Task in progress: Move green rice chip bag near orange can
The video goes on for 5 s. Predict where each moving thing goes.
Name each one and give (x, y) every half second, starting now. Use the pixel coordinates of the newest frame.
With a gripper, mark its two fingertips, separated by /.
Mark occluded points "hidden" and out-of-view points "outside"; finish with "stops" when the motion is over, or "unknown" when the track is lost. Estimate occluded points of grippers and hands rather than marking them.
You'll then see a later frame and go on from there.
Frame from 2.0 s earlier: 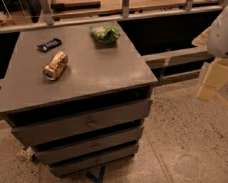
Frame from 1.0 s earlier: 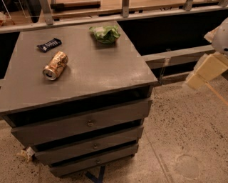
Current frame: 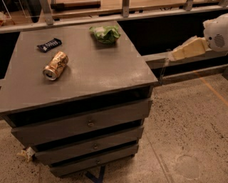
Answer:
robot gripper with yellow fingers: (169, 57)/(204, 23) (158, 48)/(187, 19) (149, 40)/(177, 16) (145, 41)/(172, 16) (137, 42)/(164, 16) (127, 42)/(151, 16) (121, 44)/(142, 17) (116, 43)/(137, 18) (112, 42)/(132, 20) (108, 42)/(128, 20) (106, 40)/(121, 22)

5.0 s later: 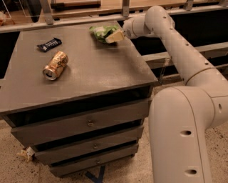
green rice chip bag: (105, 34) (105, 33) (106, 32) (109, 32) (114, 30) (115, 31) (112, 31) (106, 32) (102, 34) (97, 35) (94, 36)
robot gripper with yellow fingers: (106, 40)/(121, 22) (109, 36)/(115, 26) (111, 34)/(114, 27) (114, 31)/(117, 26) (118, 26)/(120, 23) (117, 24)/(120, 21) (115, 23)/(118, 20) (110, 24)/(112, 21) (106, 25)/(108, 22) (102, 26)/(104, 23) (99, 28)/(101, 24)

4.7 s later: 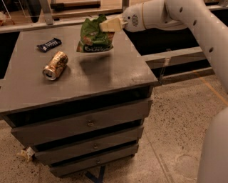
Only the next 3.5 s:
green rice chip bag: (95, 35) (94, 37) (93, 39) (93, 42) (93, 46) (91, 63) stops
robot gripper with yellow fingers: (100, 27)/(102, 24) (98, 28)/(101, 25) (97, 30)/(100, 26) (96, 32)/(100, 26) (94, 35)/(102, 25) (93, 37)/(117, 19) (97, 38)/(121, 19) (101, 39)/(123, 20)

